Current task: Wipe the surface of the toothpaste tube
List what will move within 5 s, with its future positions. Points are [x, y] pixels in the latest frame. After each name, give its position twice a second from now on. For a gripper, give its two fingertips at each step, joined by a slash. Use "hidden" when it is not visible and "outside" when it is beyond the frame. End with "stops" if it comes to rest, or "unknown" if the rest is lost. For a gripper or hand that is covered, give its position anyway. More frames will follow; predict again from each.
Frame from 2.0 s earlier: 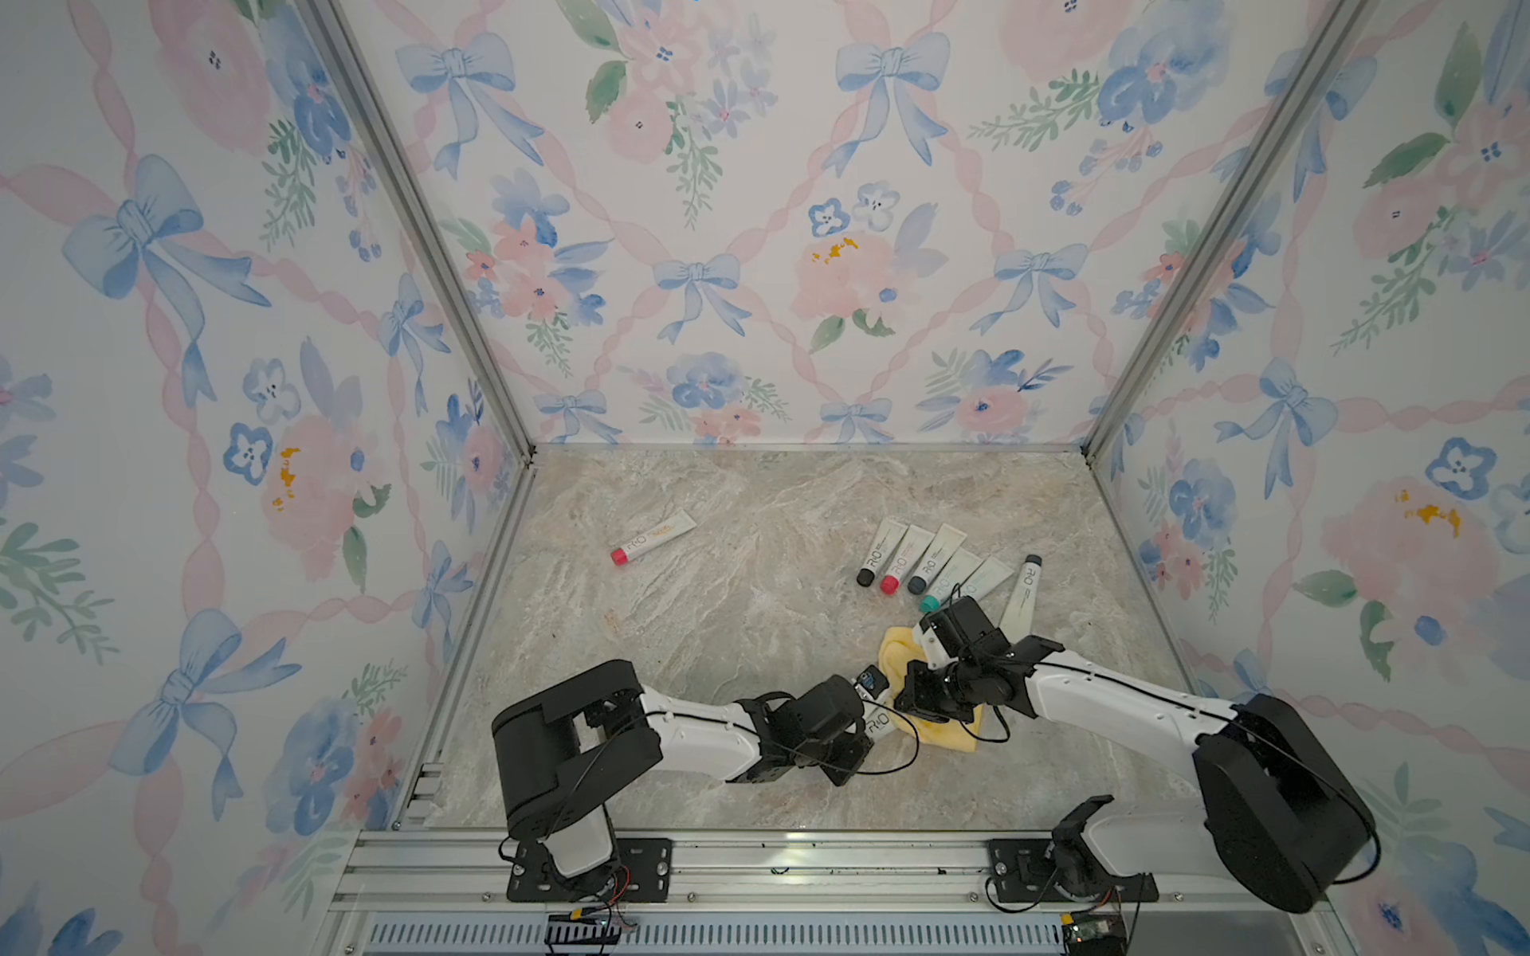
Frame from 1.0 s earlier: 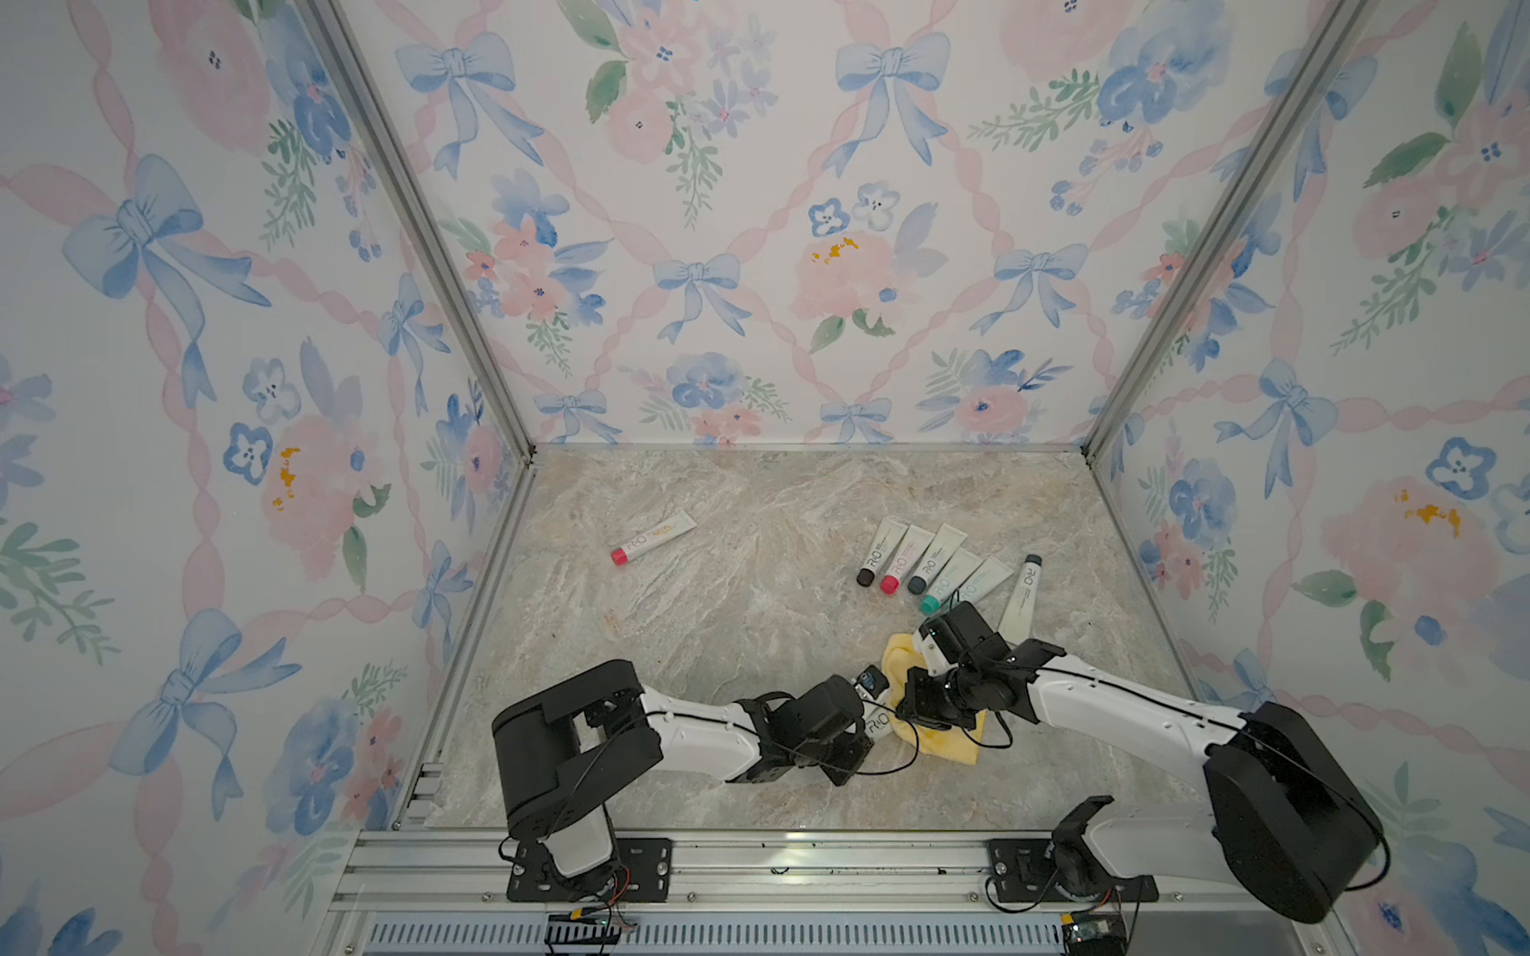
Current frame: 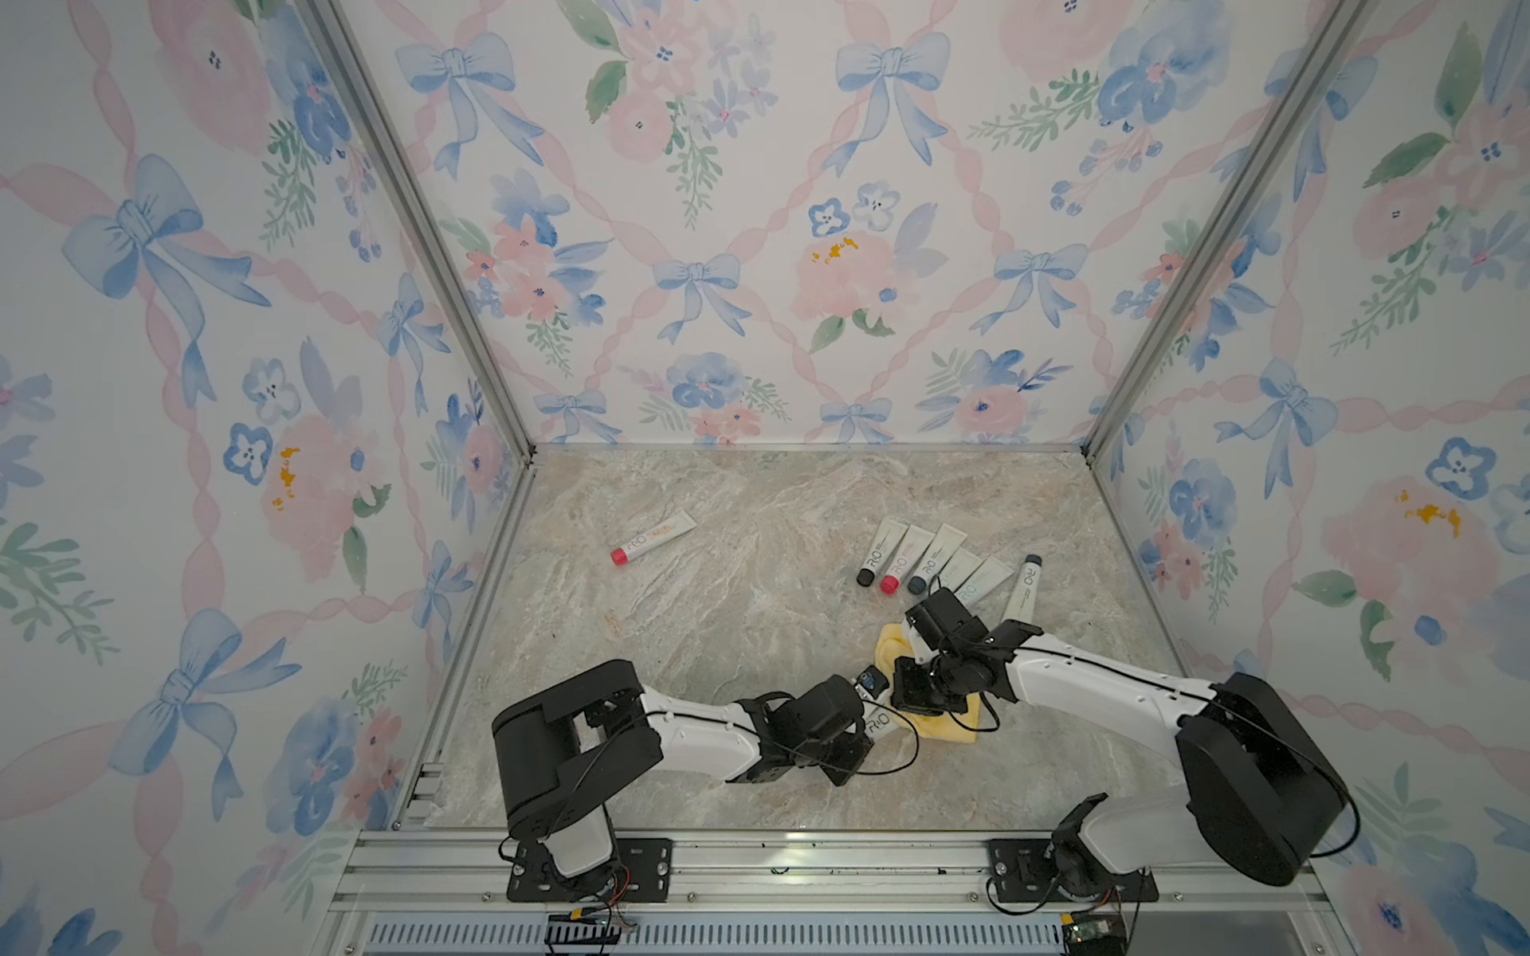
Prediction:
yellow cloth: [925, 686] [949, 672] [923, 684] [951, 679] [947, 681] [952, 690] [975, 701] [999, 712] stops
white toothpaste tube with black cap: [892, 712] [892, 712] [892, 712] [892, 712] [889, 711] [876, 693] [858, 631] [839, 569] [851, 550] stops
robot's left gripper: [858, 734]/[869, 747] [858, 734]/[869, 747] [858, 734]/[870, 747] [858, 733]/[870, 747] [858, 733]/[870, 747] [833, 708]/[846, 718] [803, 654]/[816, 660] [814, 591]/[829, 595] [827, 568]/[859, 579] [704, 535]/[750, 532] [621, 537]/[667, 518]
robot's right gripper: [893, 702]/[895, 703] [916, 685]/[918, 685] [892, 702]/[895, 703] [929, 687]/[931, 688] [902, 702]/[905, 703] [945, 702]/[947, 703] [971, 713]/[974, 714] [964, 723]/[966, 724] [957, 719]/[960, 720] stops

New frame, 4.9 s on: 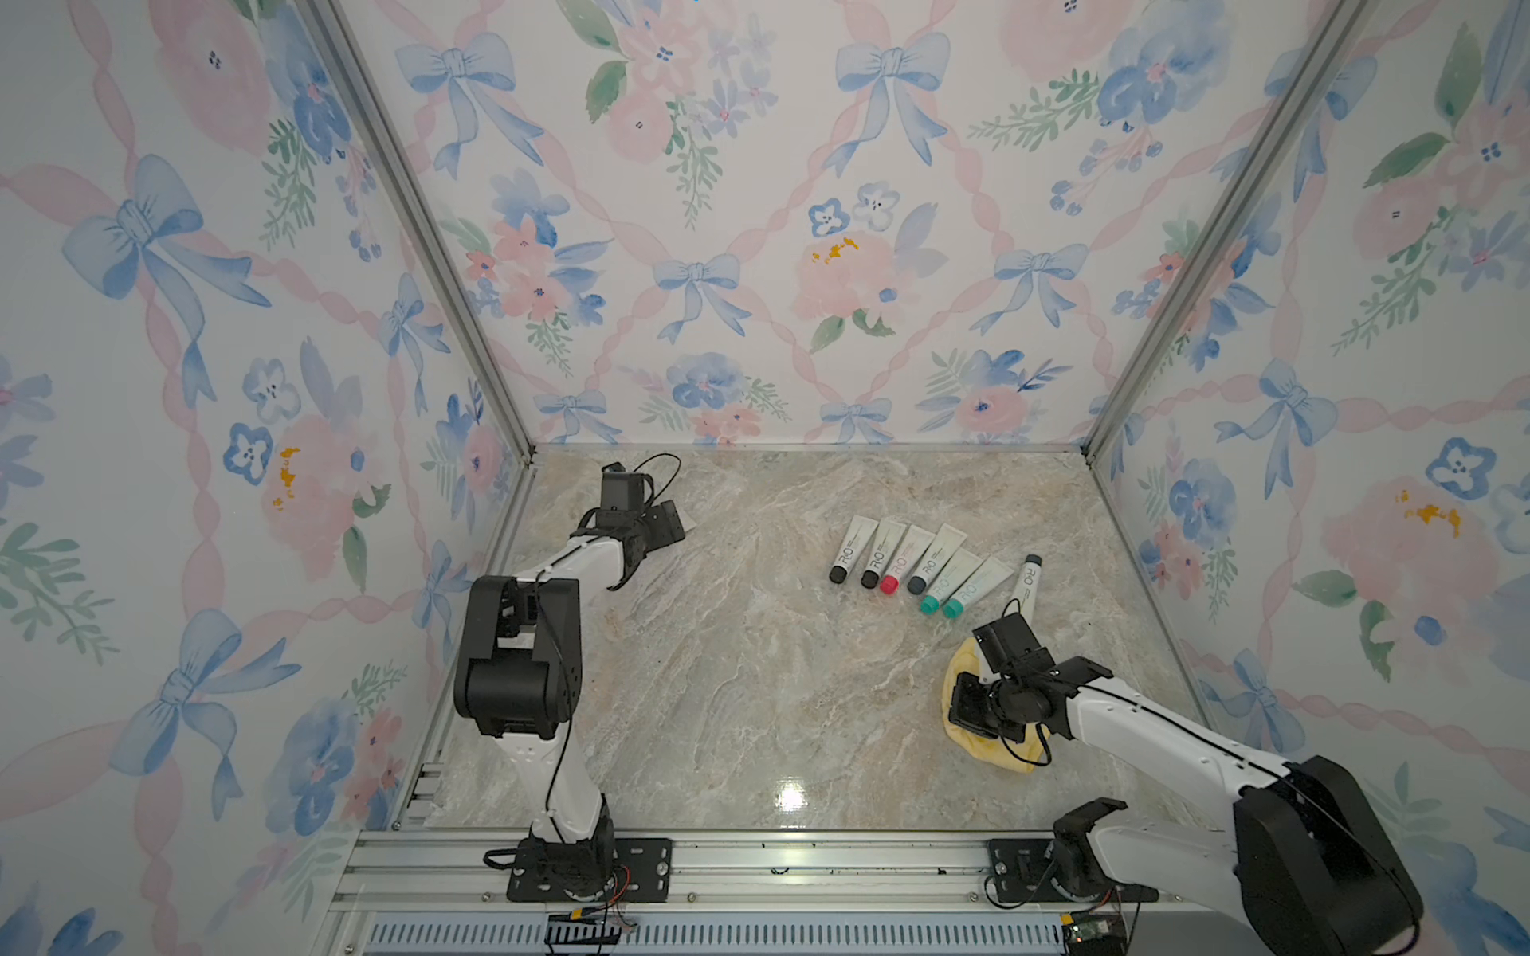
yellow cloth: [990, 705] [992, 705] [992, 707] [992, 707] [992, 707] [992, 707] [992, 707] [992, 707] [985, 704] [969, 695] [952, 685]
white toothpaste tube with red cap: [653, 540] [653, 540] [653, 540] [653, 540] [657, 542] [667, 547] [731, 580] [796, 613] [839, 641] [852, 662] [865, 682]
robot's left gripper: [627, 536]/[673, 519] [615, 546]/[661, 526] [623, 545]/[665, 528] [618, 545]/[665, 526] [620, 552]/[664, 534] [641, 549]/[656, 543] [683, 563]/[697, 559] [752, 602]/[766, 604] [830, 670]/[843, 680] [838, 694]/[864, 721] [824, 710]/[845, 731]
robot's right gripper: [952, 716]/[955, 717] [955, 718]/[958, 719] [957, 718]/[959, 719] [957, 722]/[959, 722] [957, 722]/[959, 722] [957, 722]/[959, 722] [957, 722]/[959, 723] [957, 722]/[959, 722] [957, 721]/[959, 722] [957, 721]/[960, 722] [930, 688]/[932, 689]

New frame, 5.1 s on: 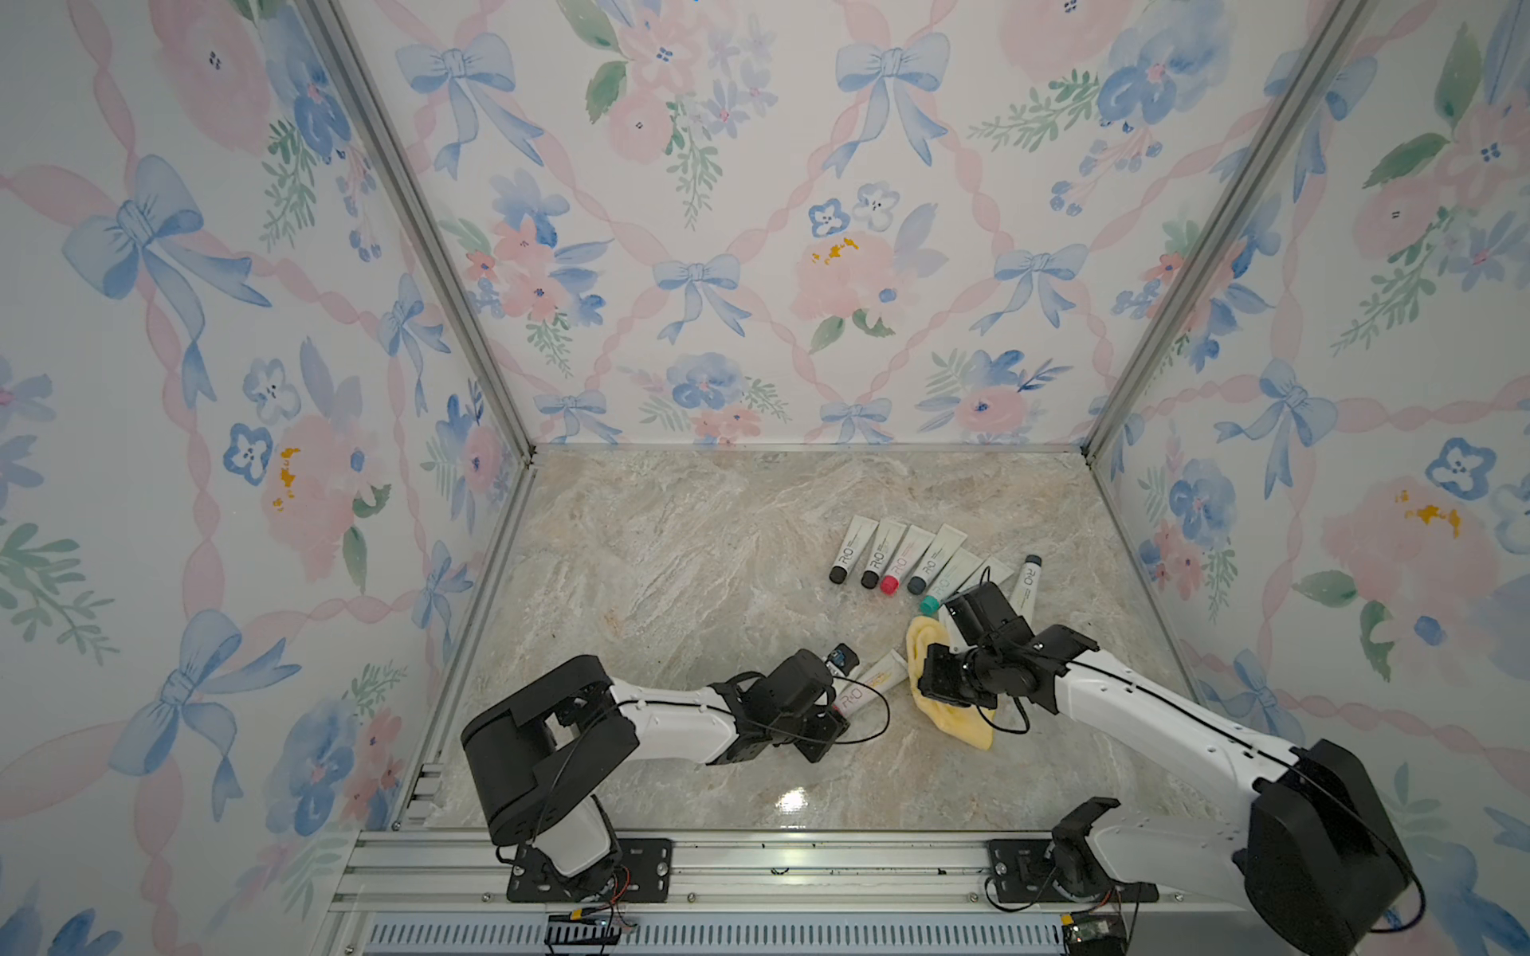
yellow cloth: [949, 684] [916, 674] [916, 664] [902, 670] [903, 667] [914, 663] [921, 662] [938, 661] [920, 665] [911, 657] [918, 645]
robot's right gripper: [921, 684]/[922, 684] [878, 677]/[880, 677] [883, 674]/[885, 674] [872, 679]/[874, 679] [884, 674]/[886, 674] [884, 673]/[886, 673] [884, 678]/[886, 678] [913, 673]/[914, 673] [880, 671]/[882, 671] [880, 671]/[882, 671] [889, 660]/[890, 660]

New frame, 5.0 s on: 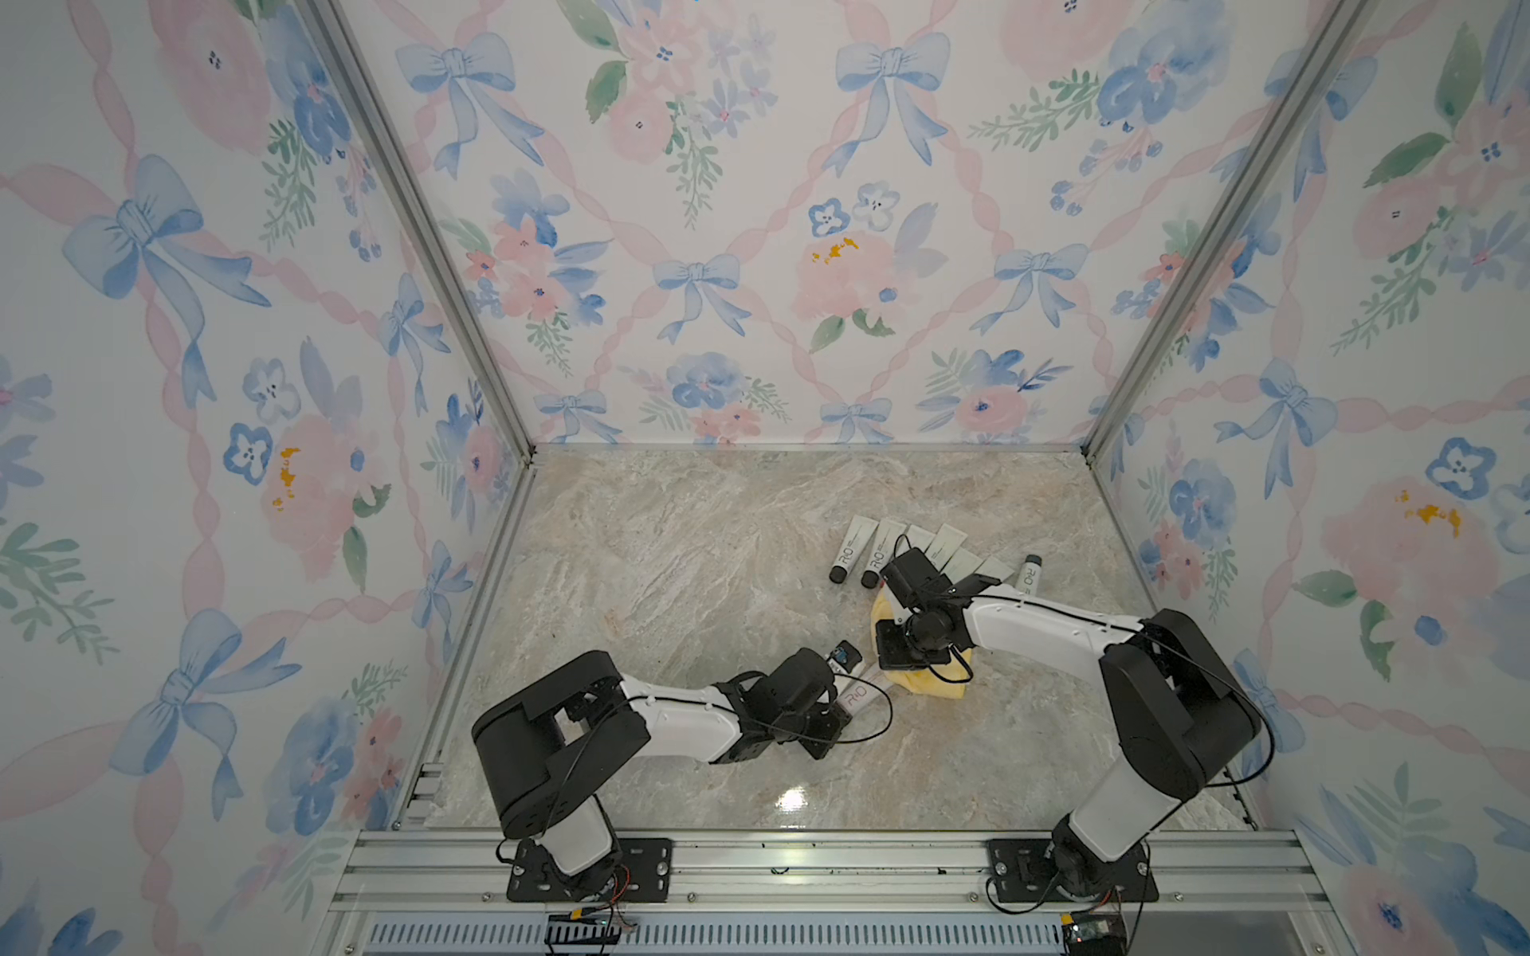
robot's right gripper: [889, 660]/[890, 660] [871, 679]/[873, 679] [897, 664]/[899, 664] [872, 686]/[874, 685] [890, 664]/[892, 664] [878, 674]/[880, 674] [883, 669]/[885, 669] [893, 663]/[895, 663] [876, 681]/[878, 681] [905, 670]/[907, 670] [879, 683]/[881, 683]

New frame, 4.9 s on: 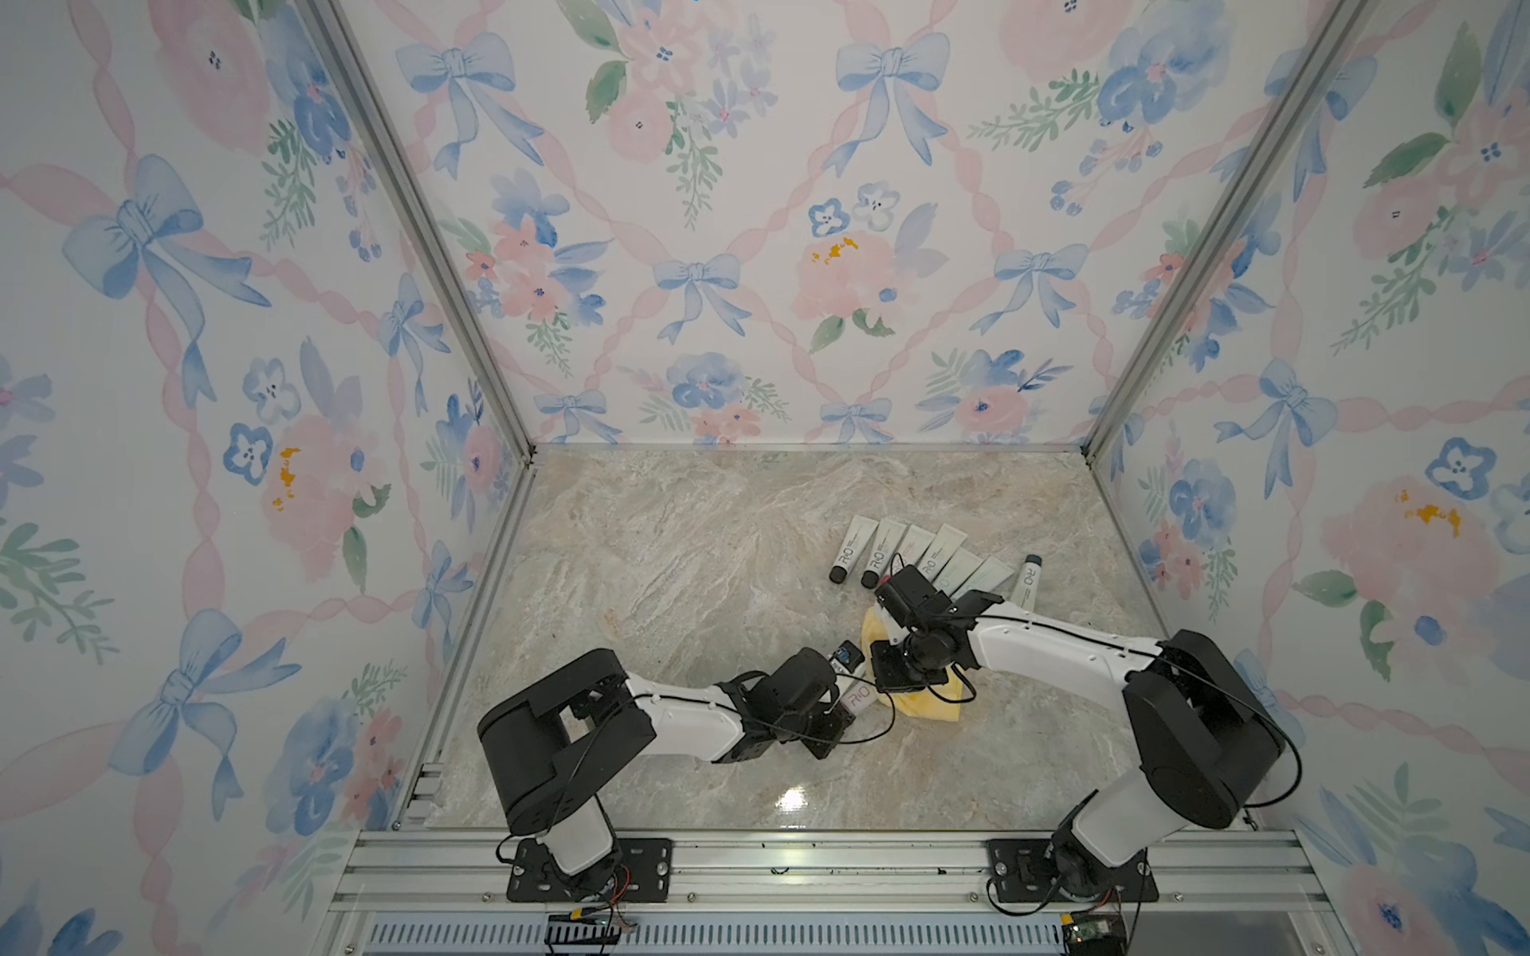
yellow cloth: [909, 664] [920, 655] [927, 648] [911, 660] [925, 648] [899, 662] [957, 672] [953, 689] [932, 697] [916, 694] [903, 685]
white toothpaste tube with red cap: [868, 688] [868, 688] [868, 688] [868, 688] [868, 688] [868, 688] [836, 666] [793, 618] [803, 561] [808, 544] [808, 543]
robot's left gripper: [840, 710]/[851, 721] [840, 709]/[851, 721] [840, 710]/[851, 721] [840, 710]/[851, 721] [840, 710]/[851, 721] [838, 710]/[850, 722] [815, 703]/[829, 713] [768, 656]/[784, 660] [793, 590]/[809, 594] [762, 563]/[805, 565] [781, 653]/[831, 672]
robot's right gripper: [879, 683]/[881, 683] [896, 665]/[897, 665] [894, 665]/[895, 665] [873, 679]/[875, 680] [896, 664]/[898, 664] [869, 683]/[871, 683] [945, 677]/[947, 678] [930, 700]/[933, 700] [899, 721]/[901, 721] [883, 716]/[885, 716] [866, 692]/[869, 693]

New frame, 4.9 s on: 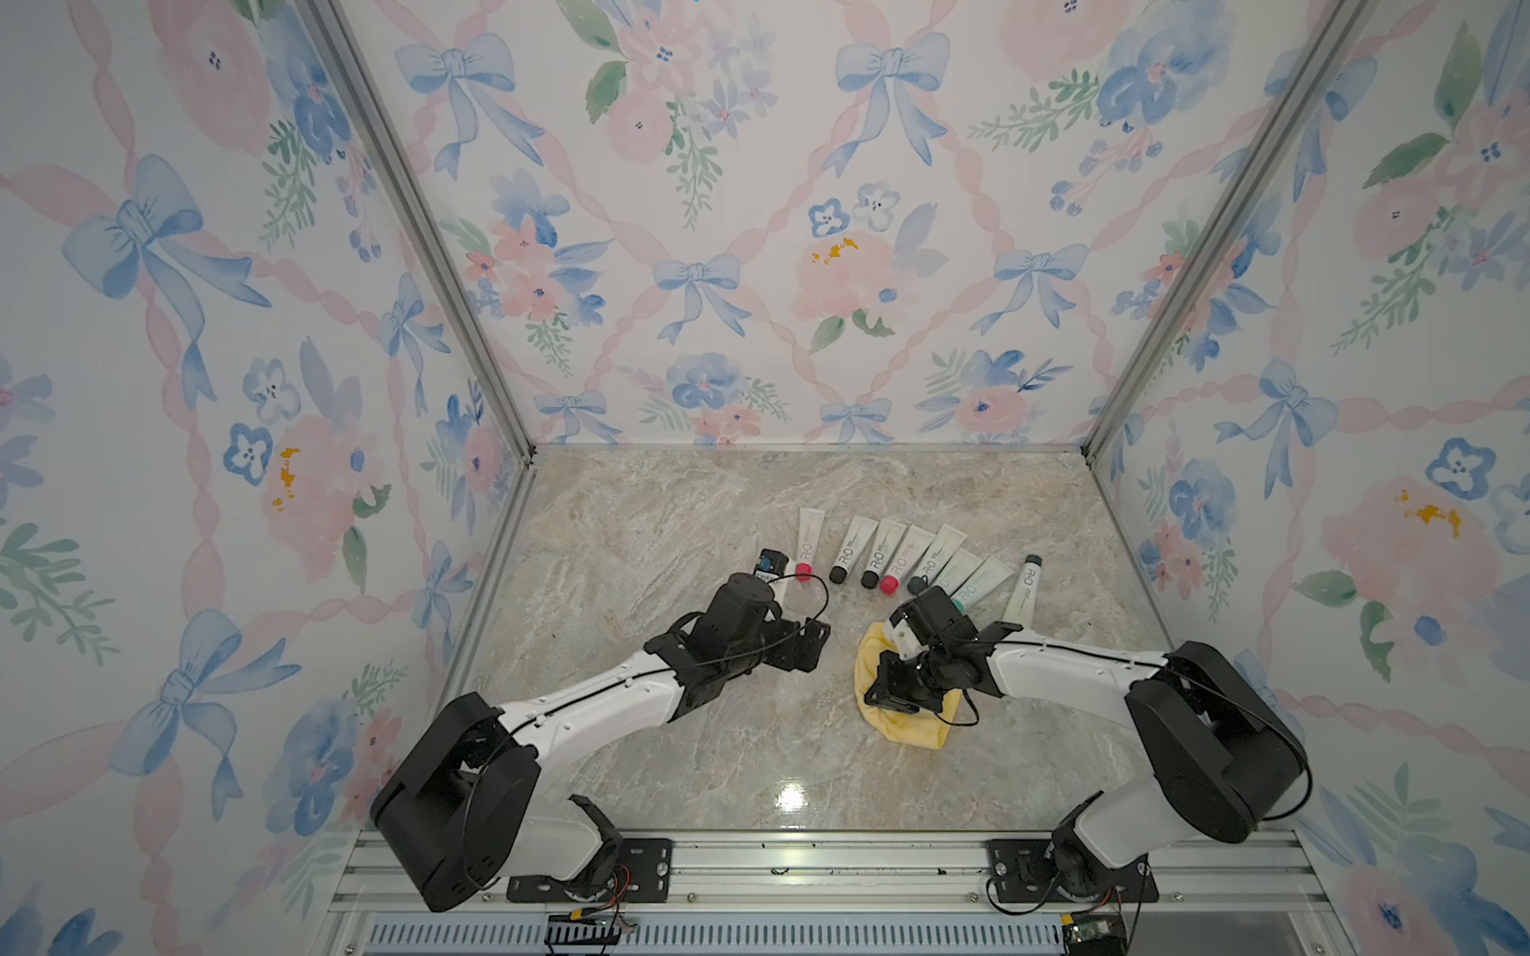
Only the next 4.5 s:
yellow cloth: [904, 686] [902, 679] [900, 676] [897, 676] [889, 676] [873, 674] [847, 672] [830, 674] stops
robot's left gripper: [776, 615]/[827, 628] [806, 695]/[852, 719] [834, 695]/[878, 718] [859, 703]/[872, 709] [858, 701]/[859, 701] [825, 693]/[868, 711] [786, 680]/[837, 697] [779, 688]/[827, 703] stops
robot's right gripper: [867, 698]/[869, 699] [862, 679]/[864, 680] [863, 678]/[865, 679] [860, 678]/[865, 680] [864, 664]/[885, 676] [924, 607]/[971, 631] [968, 587]/[1020, 615] [843, 614]/[885, 632] [794, 651]/[834, 670] [796, 628]/[842, 640]

